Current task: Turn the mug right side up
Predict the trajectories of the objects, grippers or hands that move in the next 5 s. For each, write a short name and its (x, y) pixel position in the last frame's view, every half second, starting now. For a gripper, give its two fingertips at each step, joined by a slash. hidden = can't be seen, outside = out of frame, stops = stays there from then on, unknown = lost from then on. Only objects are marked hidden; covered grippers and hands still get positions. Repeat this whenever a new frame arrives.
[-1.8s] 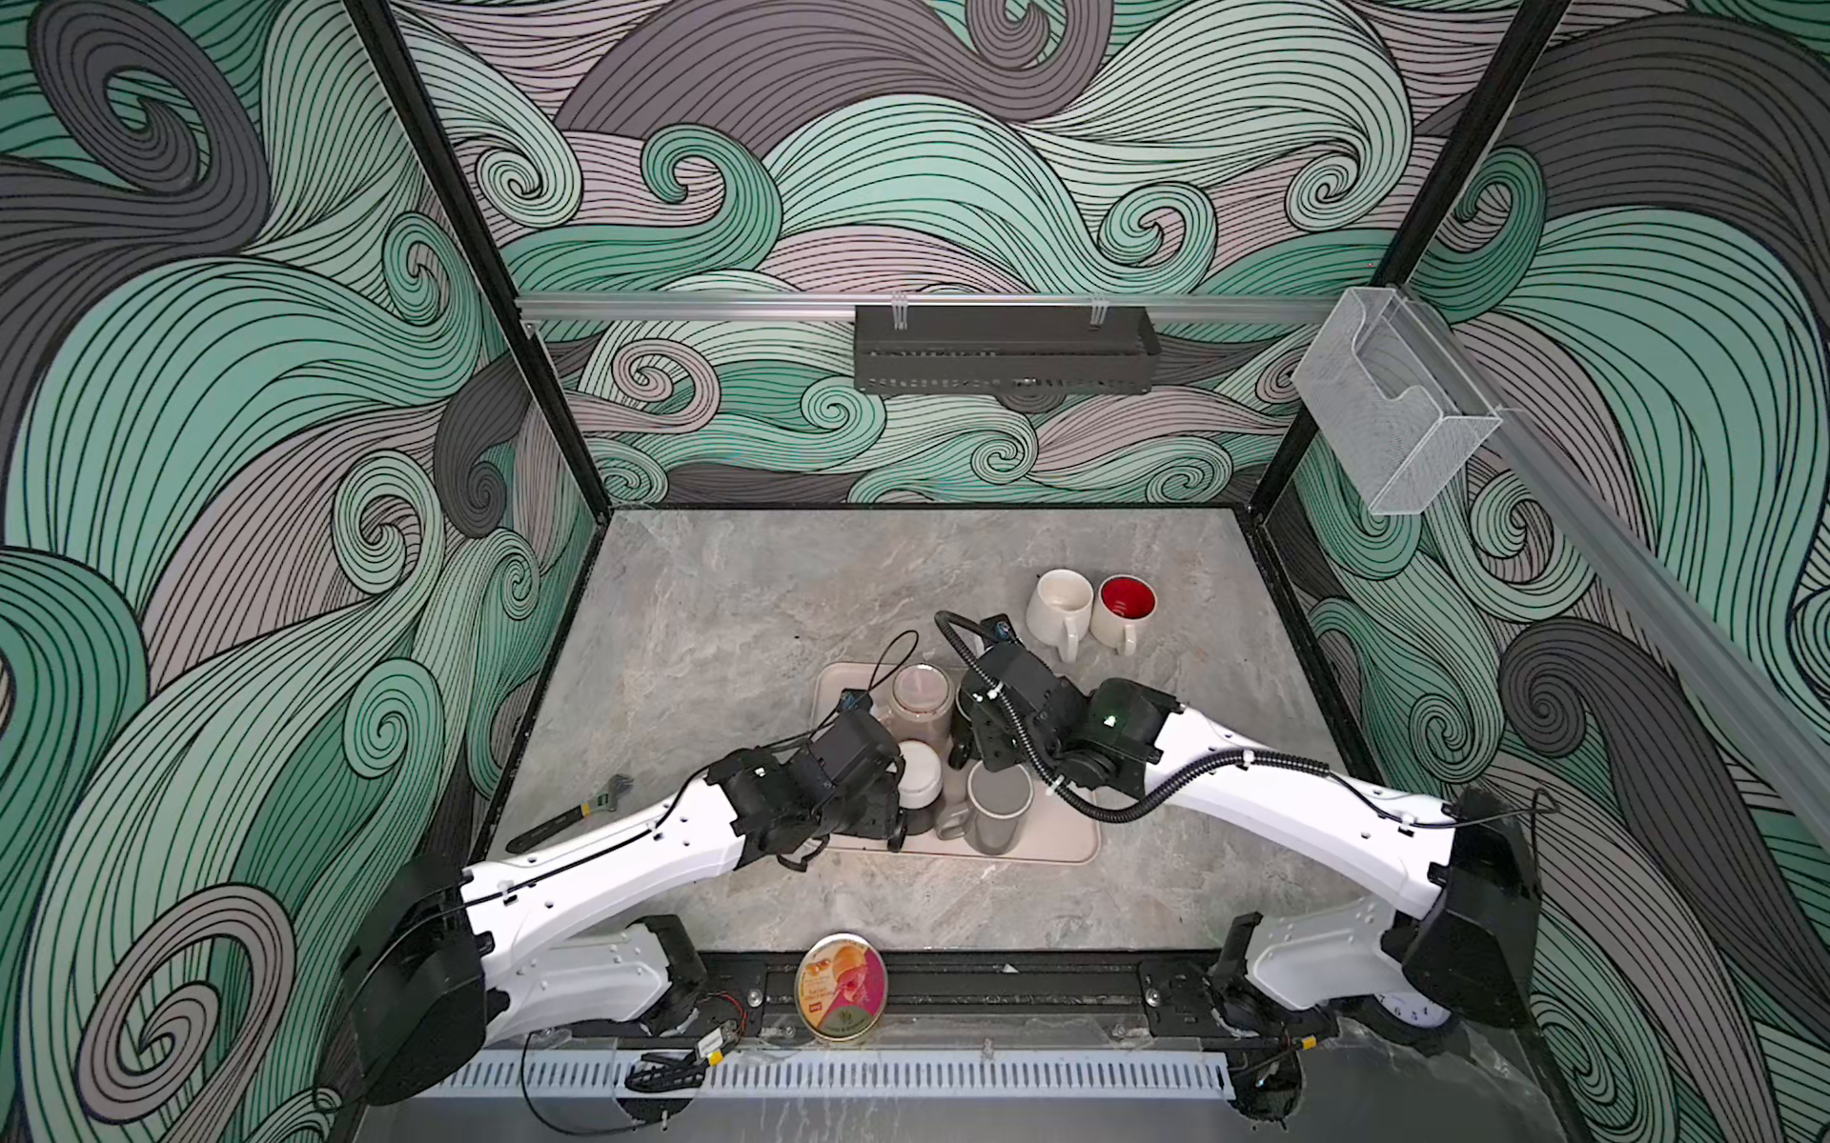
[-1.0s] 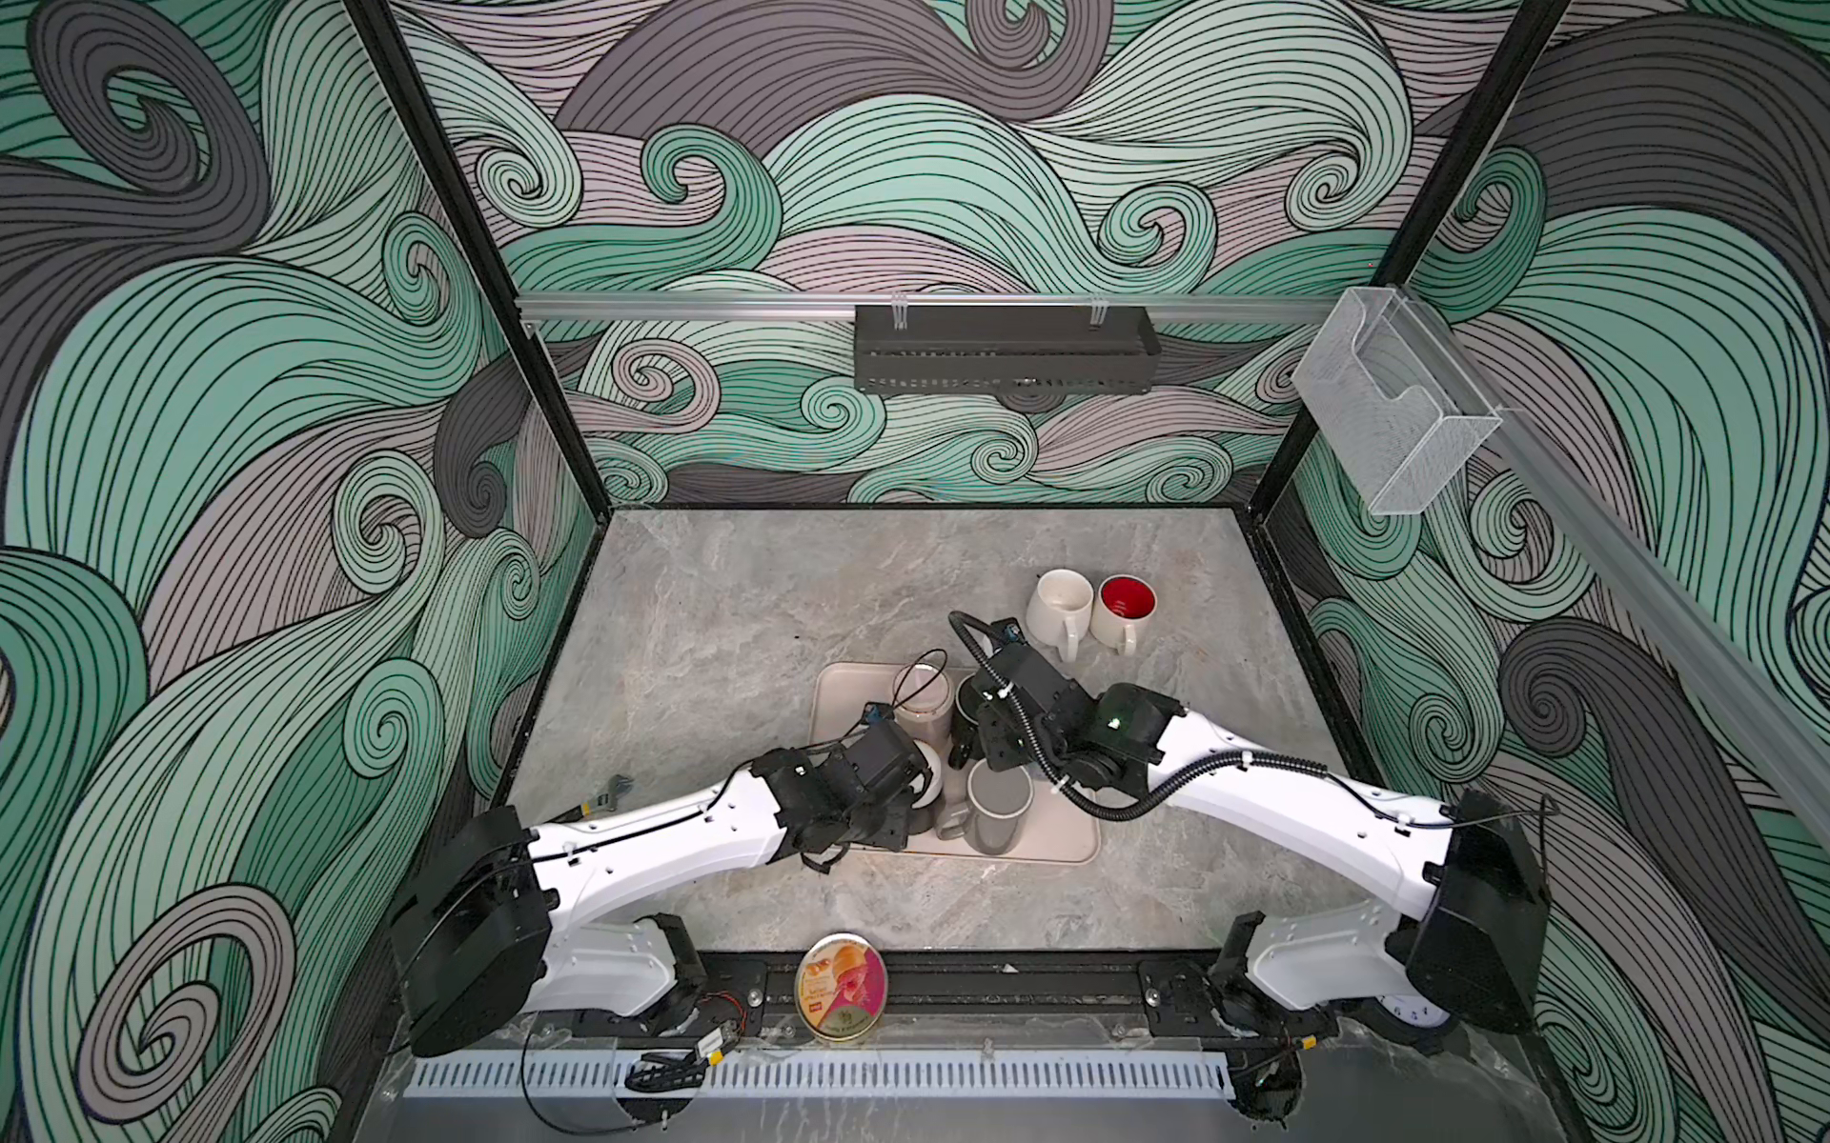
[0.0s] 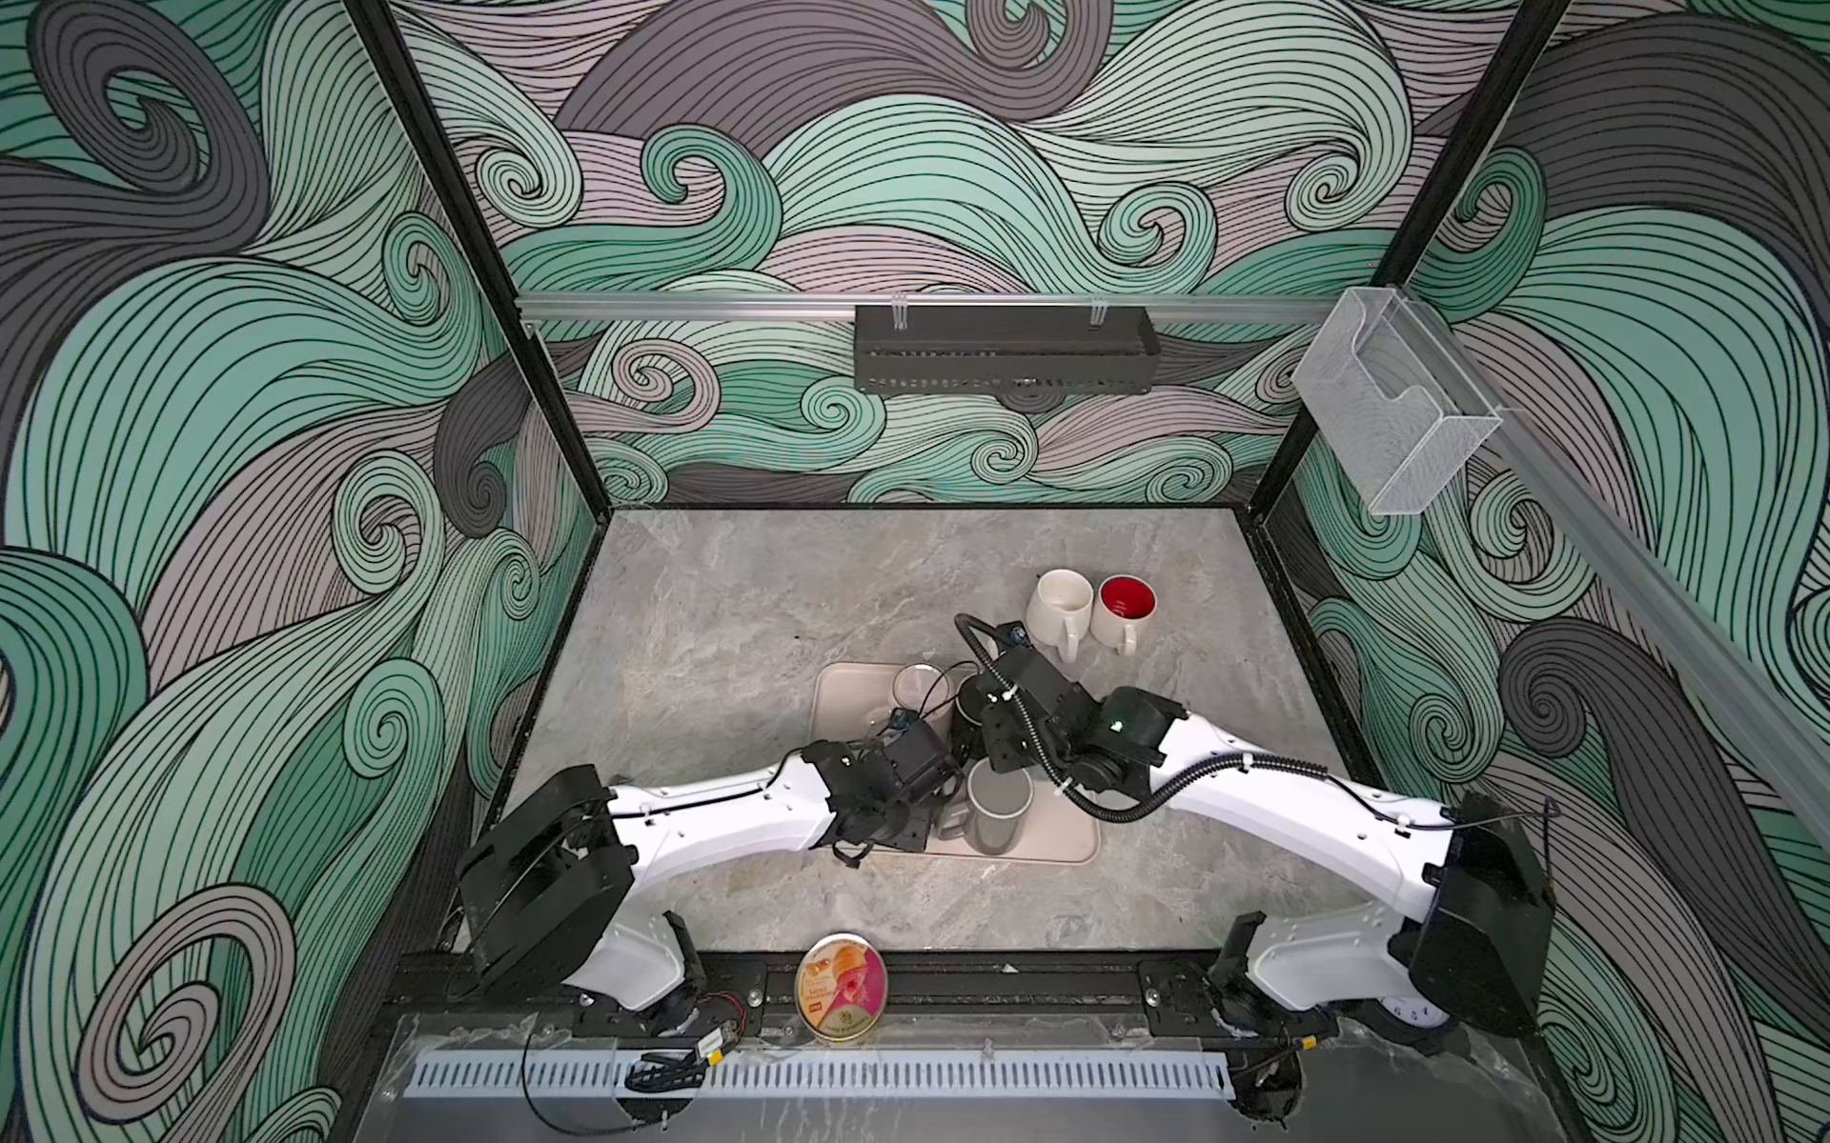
black and white mug: (915, 786) (915, 786) (906, 771) (881, 727) (859, 675) (851, 612) (863, 585) (891, 573) (906, 571) stops
left gripper: (895, 823)/(906, 834) (895, 823)/(905, 833) (887, 810)/(896, 819) (865, 773)/(875, 782) (844, 726)/(855, 734) (845, 657)/(856, 666) (873, 625)/(882, 633) (896, 614)/(904, 623) (906, 614)/(912, 623) stops
right gripper: (984, 763)/(984, 723) (987, 763)/(987, 723) (991, 762)/(991, 722) (997, 758)/(997, 718) (999, 750)/(1000, 711) (989, 729)/(998, 693) (966, 694)/(981, 667) (941, 648)/(955, 632) (941, 623)/(958, 609) (935, 620)/(949, 603) (935, 613)/(948, 596)

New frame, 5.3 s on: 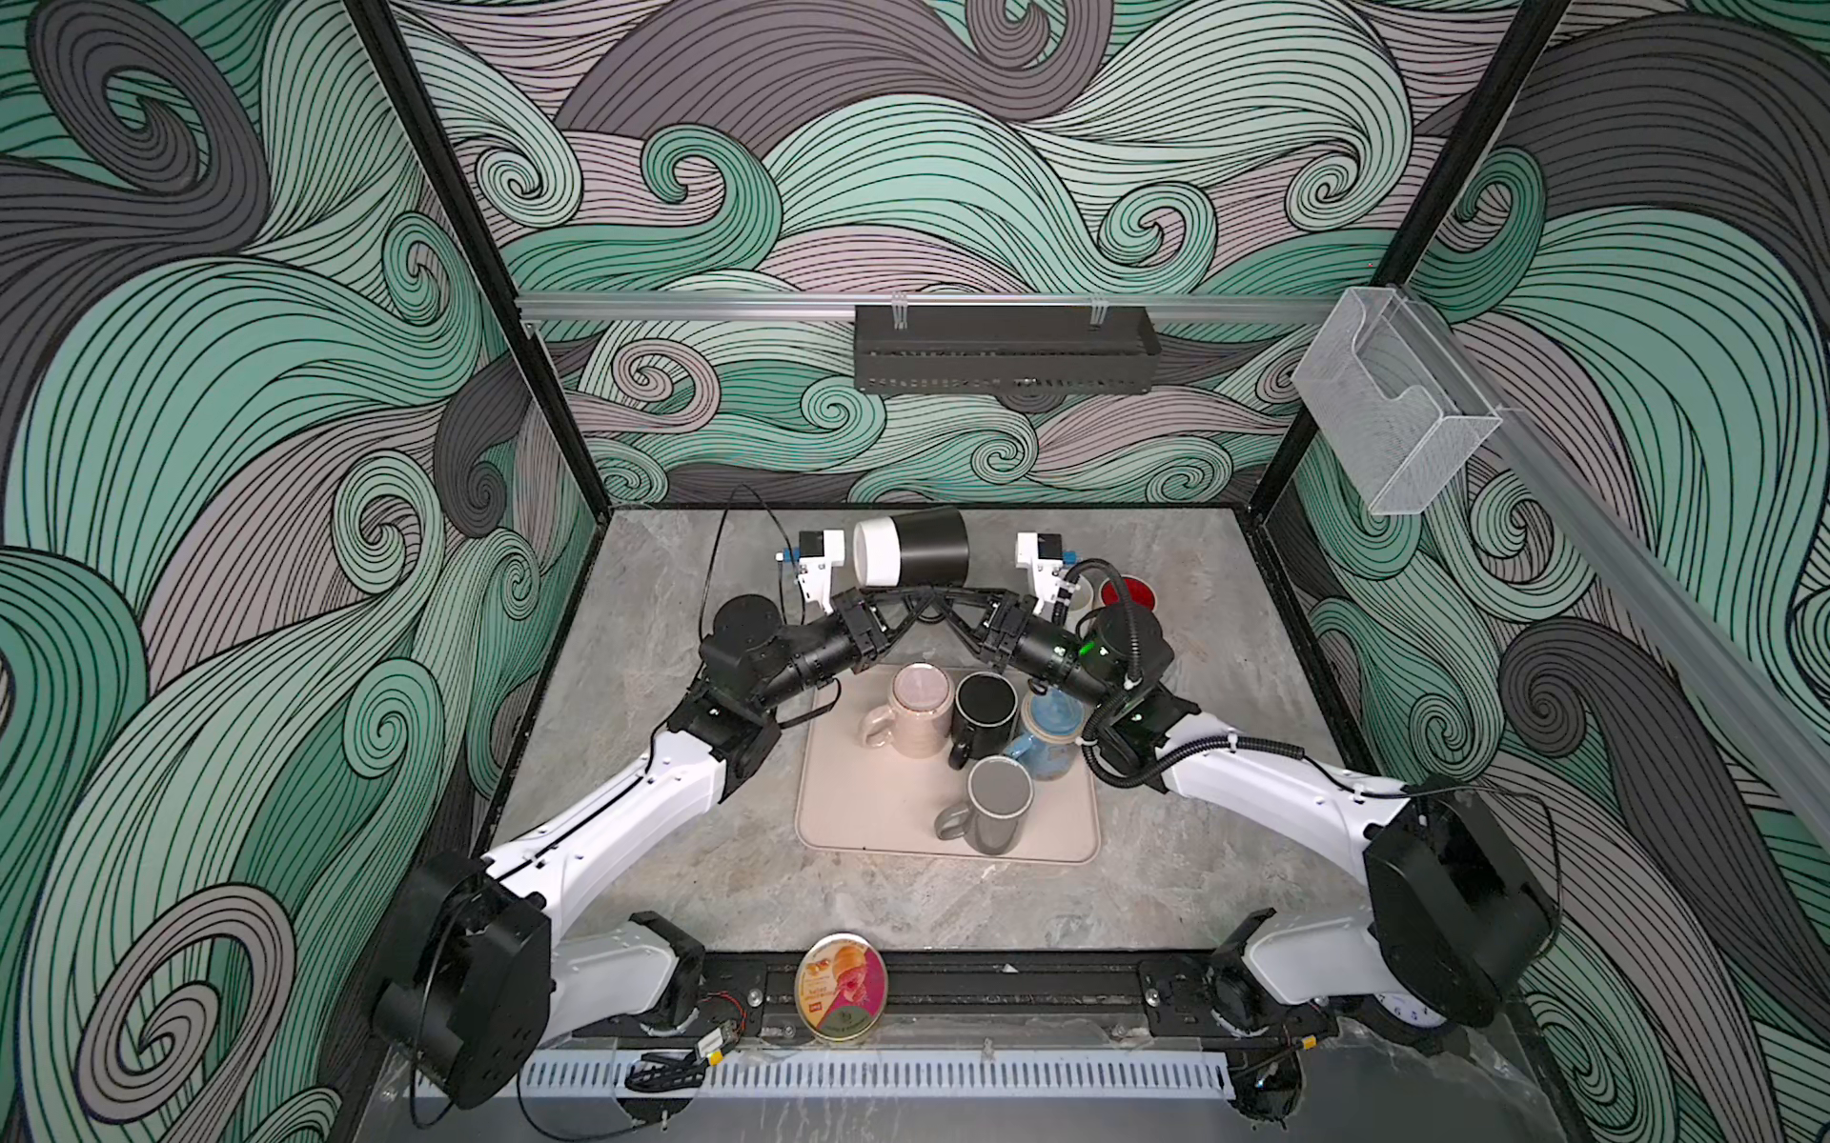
black and white mug: (912, 554) (910, 557) (903, 567) (909, 569) (951, 563) (984, 575) (993, 583) (1001, 586) stops
left gripper: (906, 600)/(915, 612) (905, 598)/(921, 616) (907, 605)/(933, 625) (891, 630)/(925, 648) (865, 647)/(887, 656) (869, 652)/(892, 663) (872, 652)/(895, 666) (875, 655)/(898, 669) (875, 660)/(898, 675) stops
right gripper: (935, 609)/(946, 592) (933, 608)/(941, 596) (925, 615)/(932, 604) (929, 613)/(937, 602) (966, 600)/(974, 589) (989, 615)/(998, 607) (990, 626)/(1001, 620) (995, 629)/(1006, 623) (995, 635)/(1007, 629) stops

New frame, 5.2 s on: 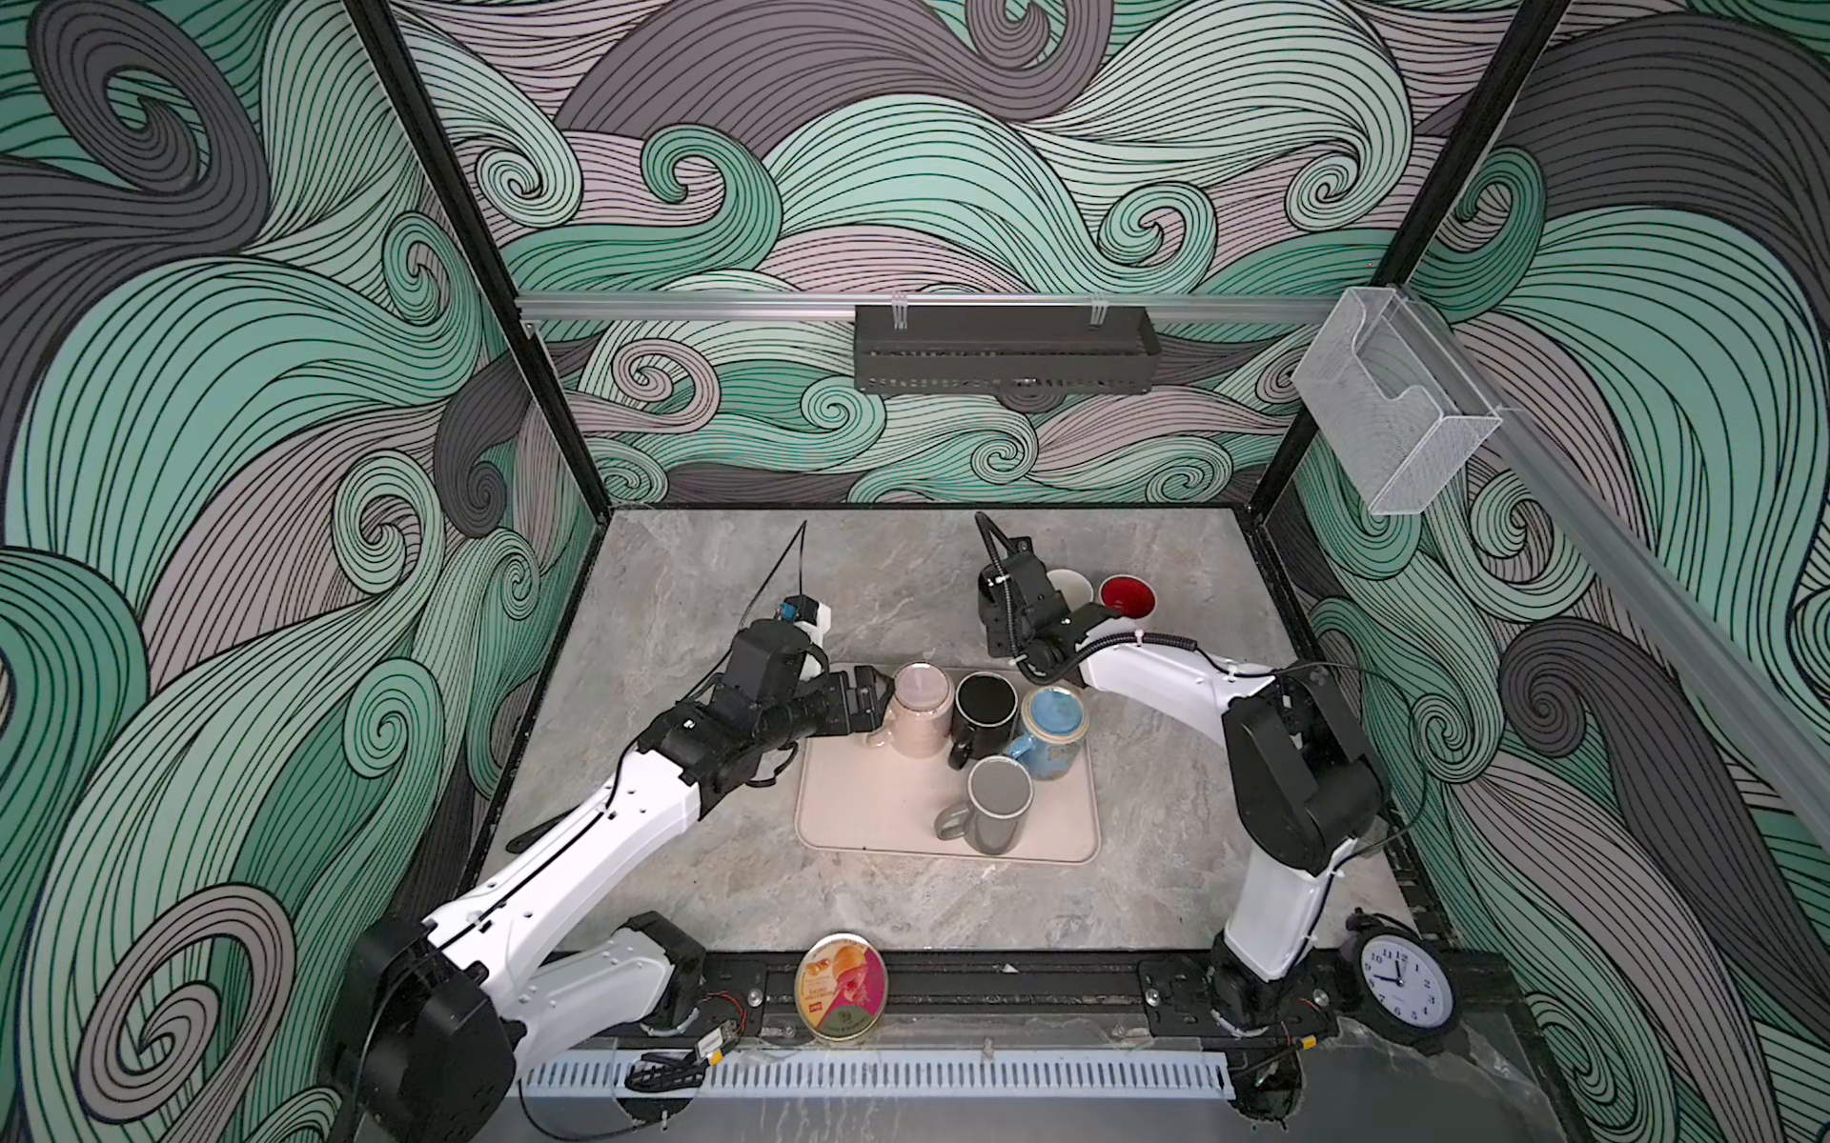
left gripper: (872, 669)/(895, 689) (861, 675)/(882, 693) (854, 679)/(874, 698) (854, 684)/(868, 710) (867, 688)/(878, 717) (884, 692)/(896, 721) (897, 702)/(910, 731) (900, 715)/(912, 741) (901, 724)/(910, 743) stops
right gripper: (992, 643)/(1018, 637) (988, 637)/(1016, 629) (973, 642)/(998, 622) (965, 667)/(984, 637) (970, 682)/(983, 649) (978, 690)/(987, 654) (986, 696)/(989, 659) stops

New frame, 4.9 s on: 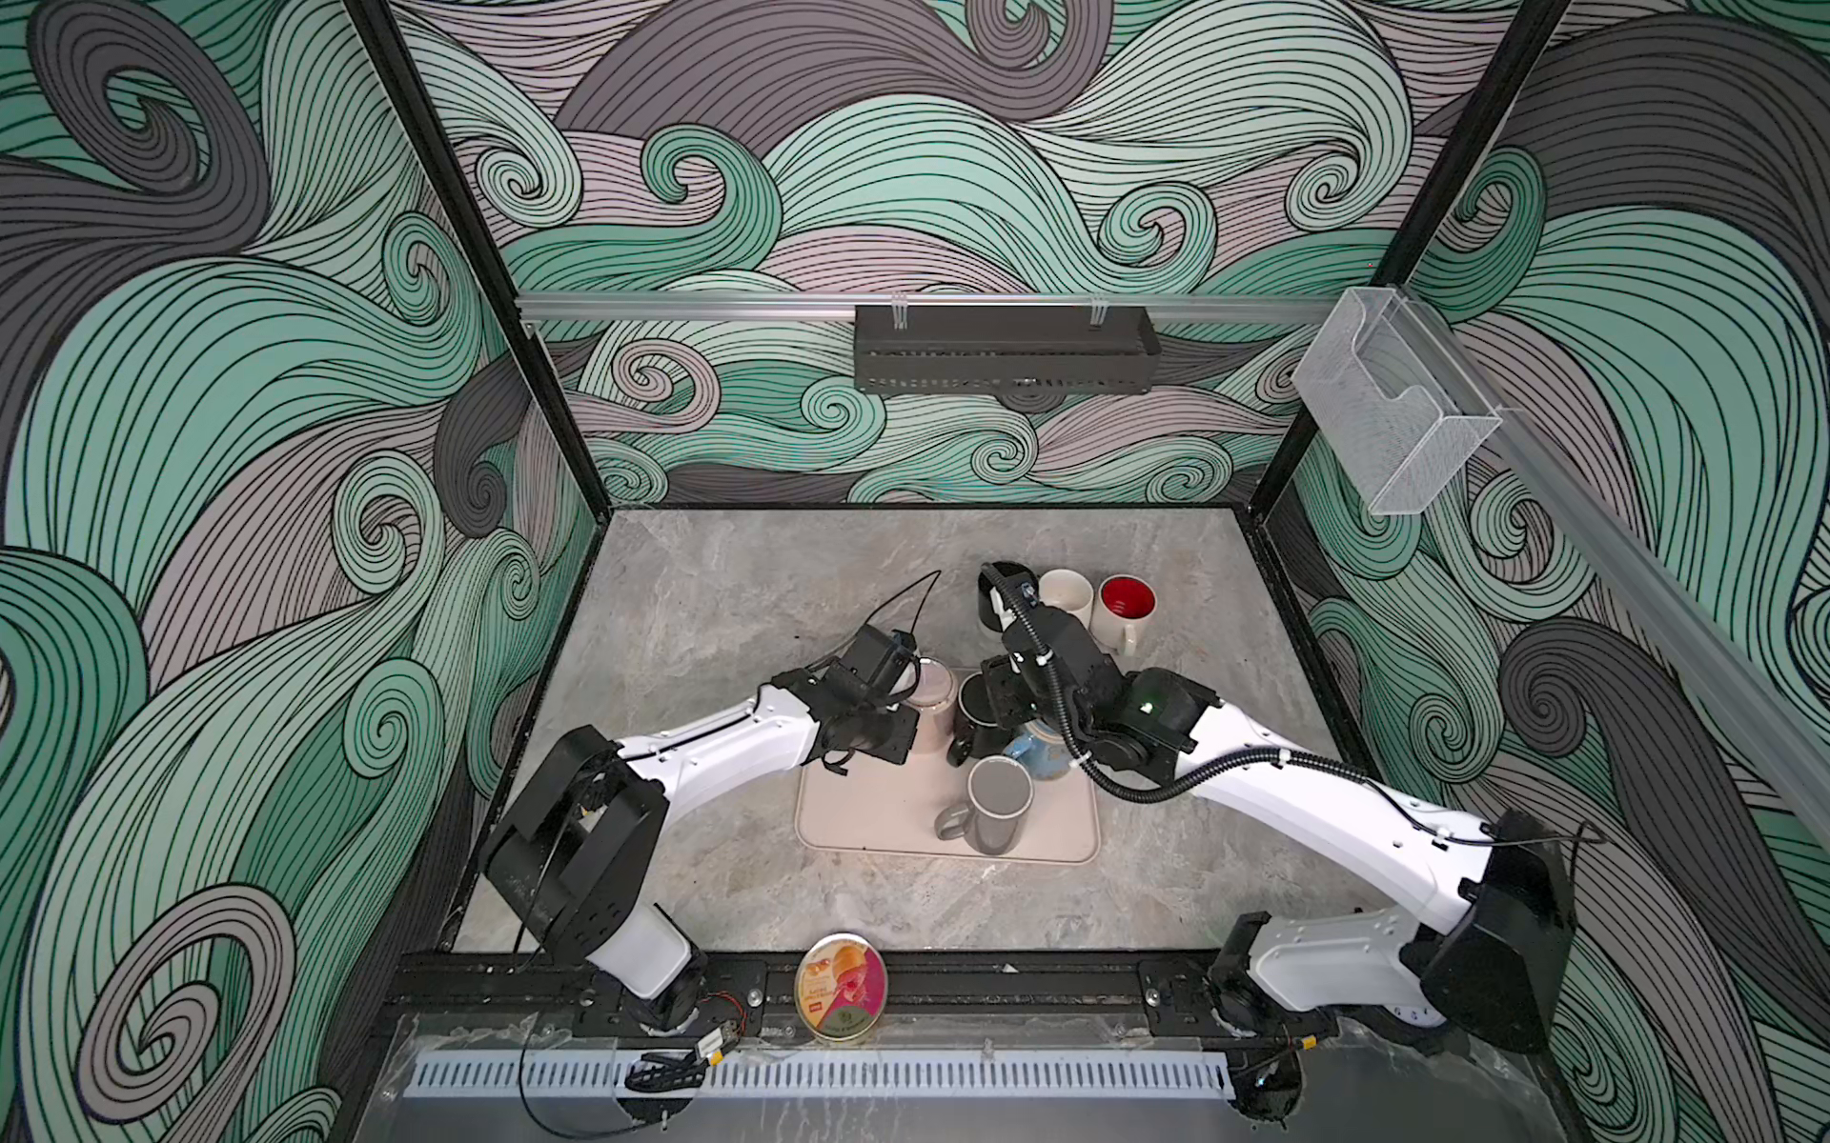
pink mug: (924, 706) (918, 703) (910, 701) (901, 697) (895, 681) (886, 640) (889, 604) (896, 574) (905, 555) stops
left gripper: (901, 732)/(909, 743) (901, 732)/(909, 743) (898, 732)/(906, 743) (892, 732)/(901, 743) (884, 724)/(893, 732) (872, 684)/(880, 693) (876, 641)/(884, 650) (887, 610)/(896, 618) (896, 592)/(905, 601) stops
right gripper: (987, 703)/(989, 663) (987, 703)/(989, 663) (987, 703)/(989, 663) (987, 703)/(989, 663) (979, 698)/(981, 660) (963, 696)/(967, 663) (944, 681)/(954, 658) (928, 648)/(946, 633) (922, 616)/(938, 602) (912, 604)/(925, 589) (912, 607)/(922, 591)

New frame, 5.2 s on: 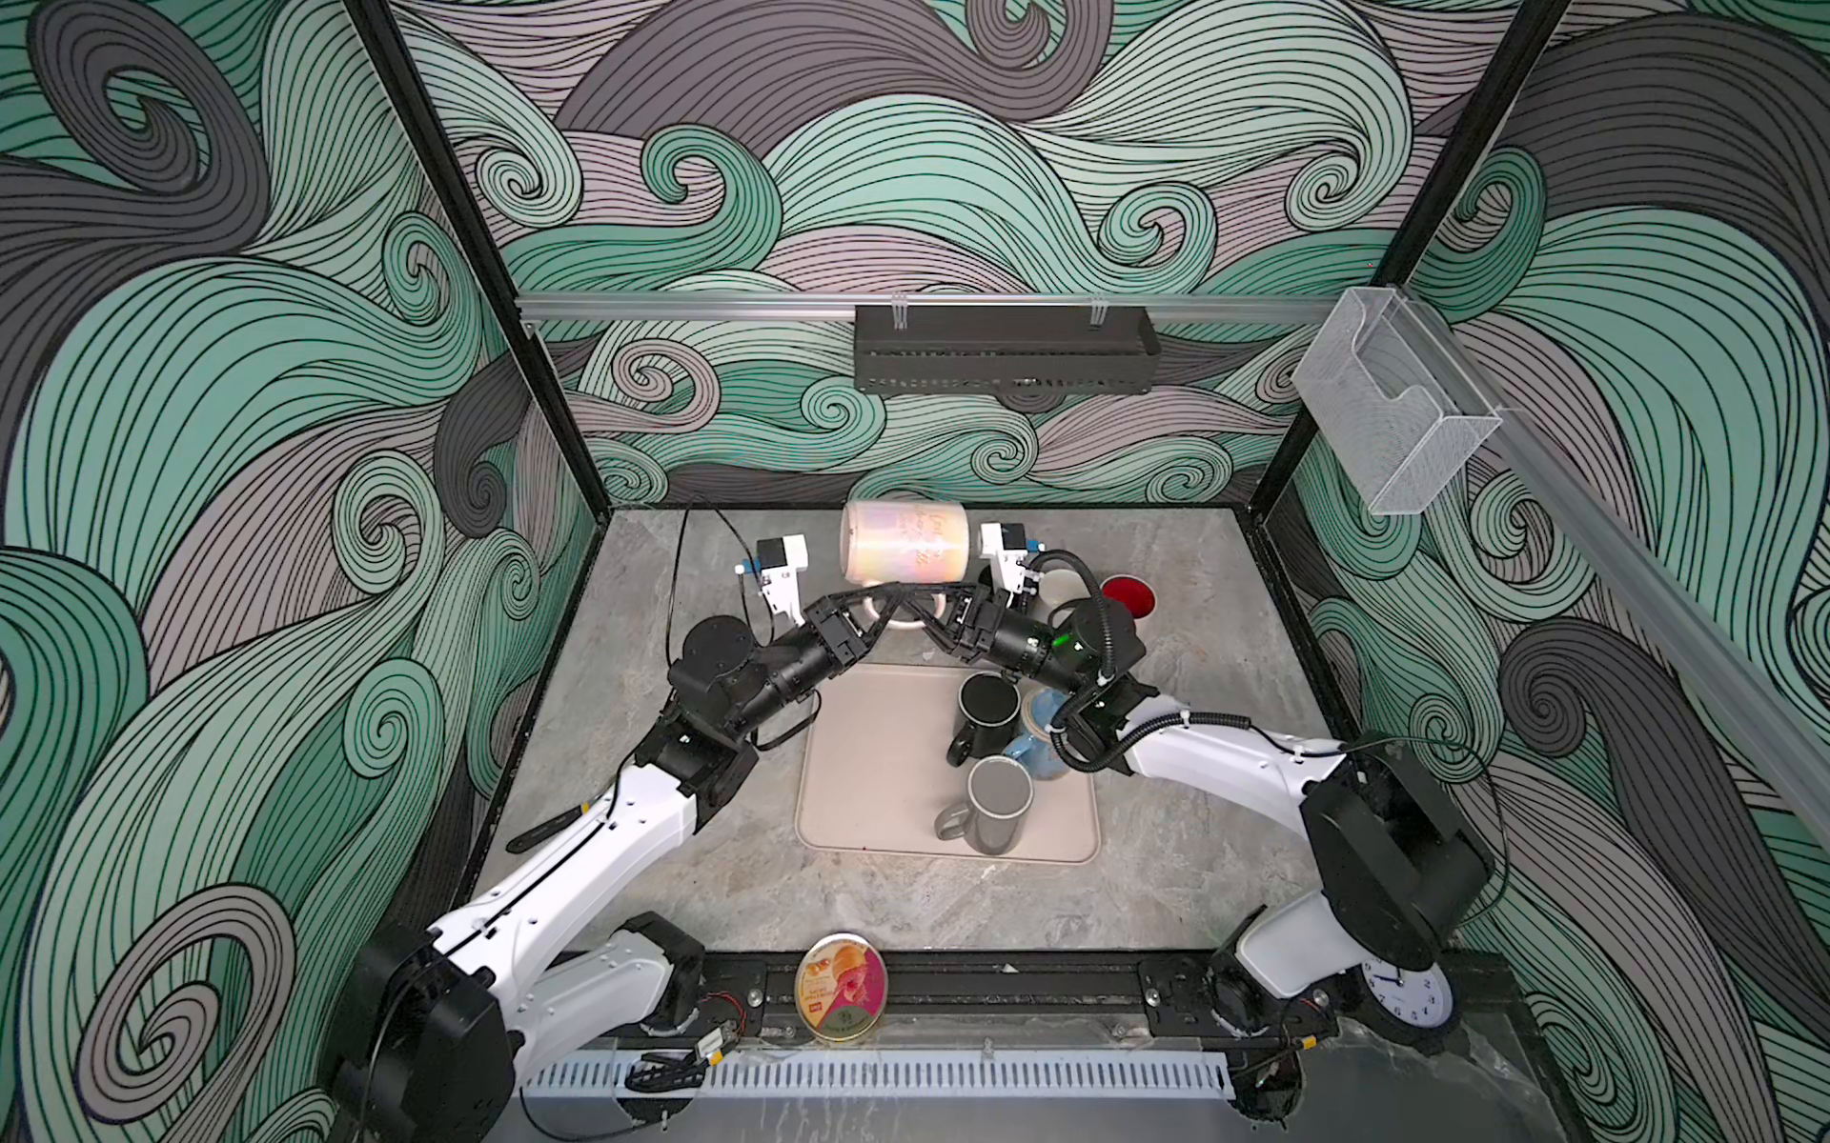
pink mug: (904, 546) (901, 558) (905, 563) (903, 555) (900, 556) (919, 573) (934, 585) (940, 591) stops
left gripper: (892, 586)/(904, 597) (880, 595)/(906, 605) (868, 626)/(896, 631) (862, 654)/(888, 661) (861, 663)/(886, 672) (861, 666)/(886, 674) (861, 668)/(886, 677) (859, 670)/(885, 681) (858, 673)/(884, 684) (858, 676)/(884, 688) (855, 685)/(881, 699)
right gripper: (912, 609)/(921, 592) (906, 607)/(915, 596) (905, 607)/(914, 596) (899, 601)/(907, 590) (905, 607)/(913, 598) (909, 625)/(920, 619) (920, 631)/(931, 625) (926, 637)/(937, 631) stops

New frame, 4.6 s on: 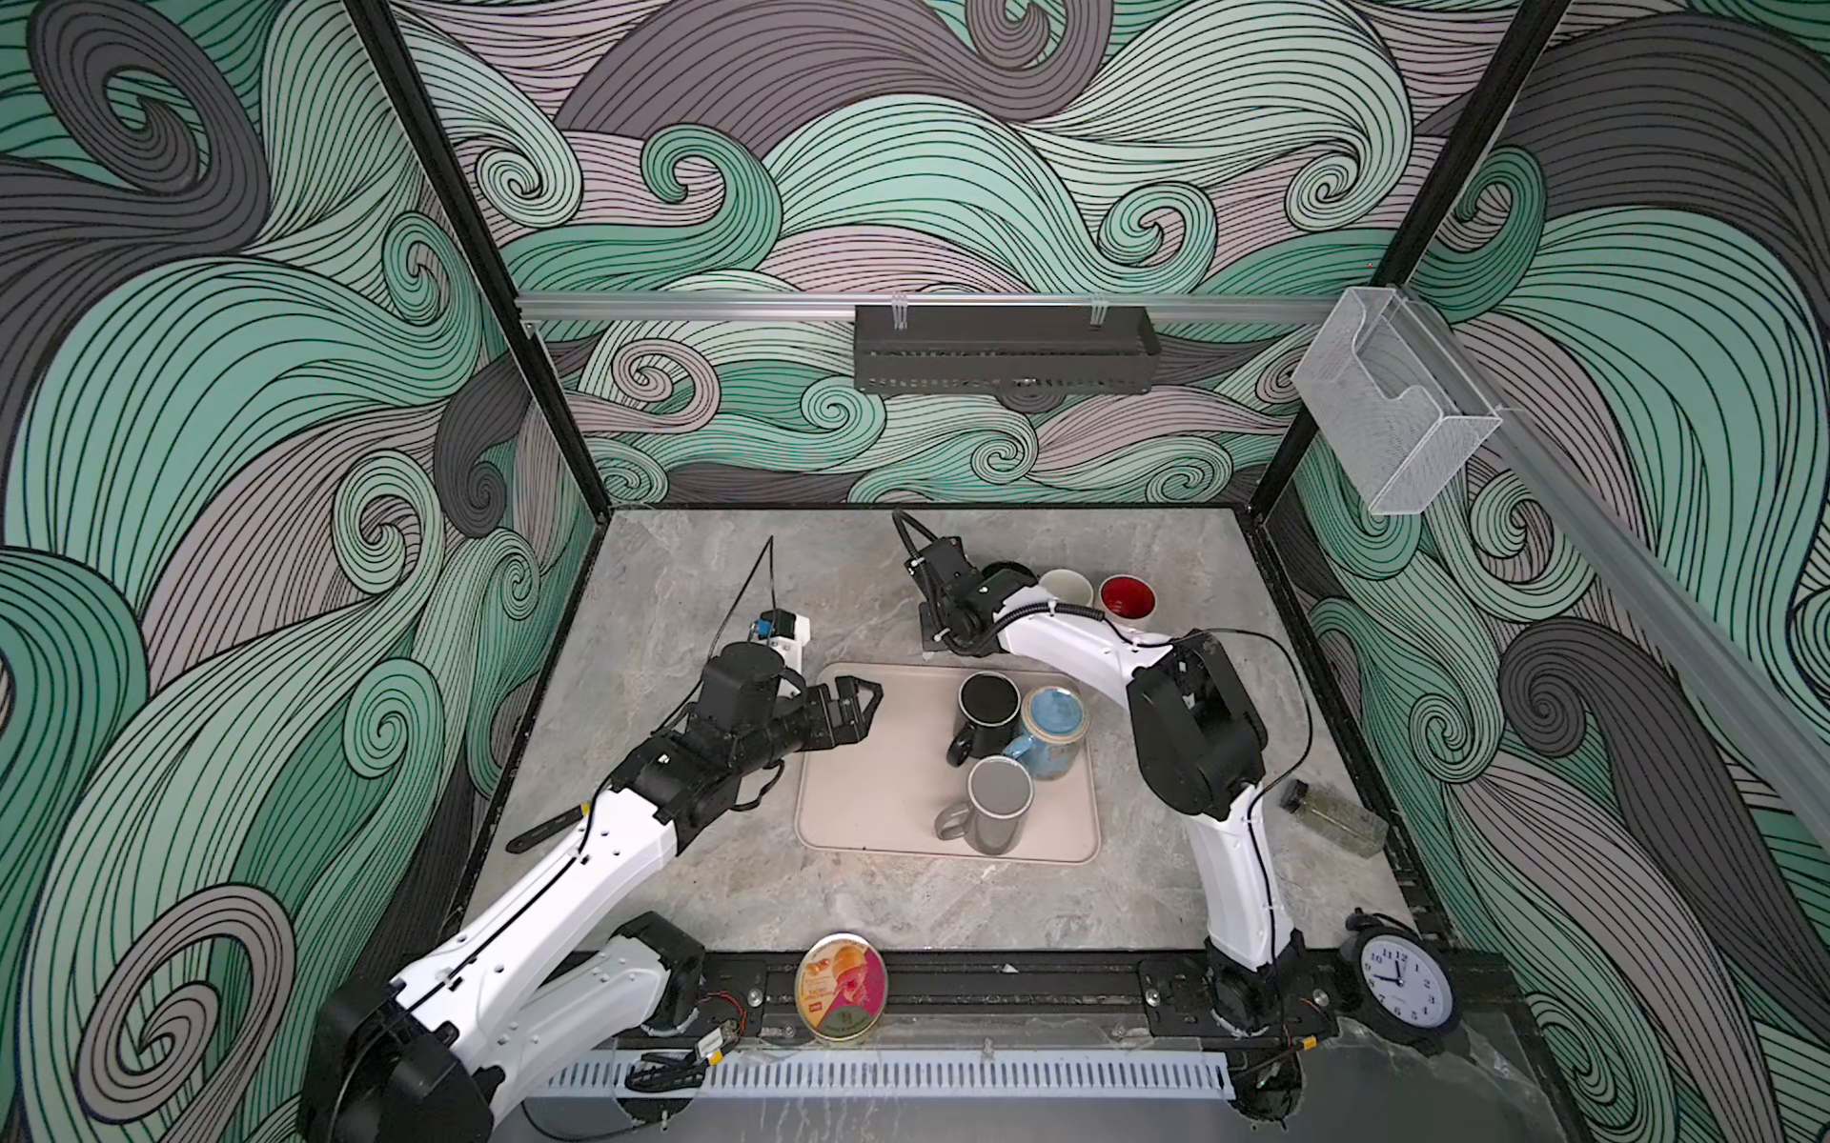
left gripper: (858, 677)/(884, 689) (854, 686)/(880, 701) (852, 689)/(878, 703) (852, 689)/(878, 703) (849, 689)/(875, 703) (843, 700)/(869, 714) (851, 720)/(874, 737) (913, 784)/(932, 814) (949, 809)/(966, 843) (957, 816)/(970, 842) (961, 820)/(972, 840)
right gripper: (932, 643)/(944, 637) (931, 643)/(948, 637) (926, 643)/(952, 634) (924, 643)/(952, 634) (924, 632)/(952, 623) (926, 634)/(952, 620) (959, 702)/(975, 670) (993, 739)/(999, 701) (1015, 763)/(1018, 723) (1024, 770)/(1026, 730) (1032, 774)/(1032, 734)

